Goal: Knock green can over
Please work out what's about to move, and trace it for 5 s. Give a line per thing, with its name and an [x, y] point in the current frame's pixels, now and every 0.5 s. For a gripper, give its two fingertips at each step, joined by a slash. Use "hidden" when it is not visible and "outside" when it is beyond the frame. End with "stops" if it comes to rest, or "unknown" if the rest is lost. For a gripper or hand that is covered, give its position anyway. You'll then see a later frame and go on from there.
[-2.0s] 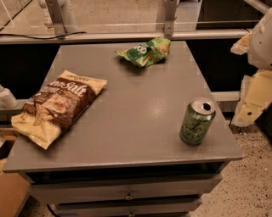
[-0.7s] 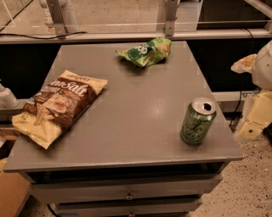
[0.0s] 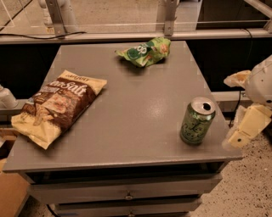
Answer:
green soda can: [198, 121] [198, 121] [198, 121] [198, 121] [198, 121] [197, 119] [194, 111] [177, 101] [166, 101] [159, 107] [151, 112]
robot gripper: [228, 147]/[226, 81] [220, 149]/[219, 89] [212, 151]/[212, 95] [206, 149]/[207, 98] [196, 147]/[199, 104] [188, 133]/[193, 110] [185, 122]/[190, 101] [171, 114]/[173, 95] [163, 116]/[164, 96] [159, 122]/[158, 101] [155, 129]/[153, 107]

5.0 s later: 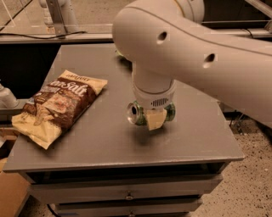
green soda can: [151, 112] [156, 106] [159, 105] [157, 111] [153, 110] [150, 103] [150, 101] [151, 108] [150, 103] stops
robot gripper: [155, 129]/[153, 107] [159, 122]/[156, 101] [161, 122]/[157, 100] [162, 127]/[156, 96] [166, 138]/[154, 87] [166, 142]/[154, 85] [167, 145]/[155, 85] [168, 146]/[157, 85] [169, 145]/[159, 84] [170, 138]/[164, 78] [172, 129]/[170, 70]

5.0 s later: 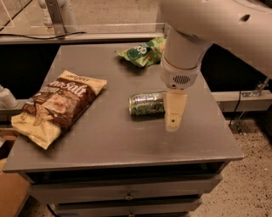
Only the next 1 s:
robot gripper: [172, 129]/[170, 70] [190, 120]/[188, 62] [218, 111]/[212, 55]

